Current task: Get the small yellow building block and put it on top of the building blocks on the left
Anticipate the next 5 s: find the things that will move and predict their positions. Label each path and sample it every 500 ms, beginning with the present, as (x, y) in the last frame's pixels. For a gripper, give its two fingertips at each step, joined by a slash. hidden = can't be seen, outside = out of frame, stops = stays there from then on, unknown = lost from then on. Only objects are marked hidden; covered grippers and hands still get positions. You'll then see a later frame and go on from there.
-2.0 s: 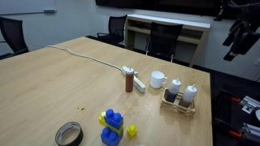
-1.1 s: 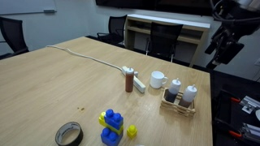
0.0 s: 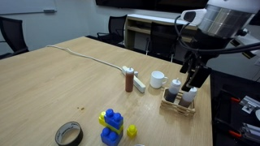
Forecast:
small yellow building block: (132, 131) (132, 131) (132, 131) (132, 131) (132, 131) (132, 131) (132, 132) (132, 133) (133, 132) (139, 133) hidden
gripper: (182, 73)/(184, 89) (166, 84)/(164, 99) (149, 105)/(140, 121) (147, 106)/(137, 122) (146, 115)/(134, 131) (141, 121)/(129, 138) (138, 124)/(128, 139) (134, 129)/(130, 135) (133, 130)/(129, 137) (141, 124)/(139, 132) (153, 140)/outside

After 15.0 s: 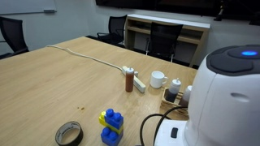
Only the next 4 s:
gripper: outside outside outside outside outside outside (180, 123)/outside (182, 121)/outside (182, 121)/outside

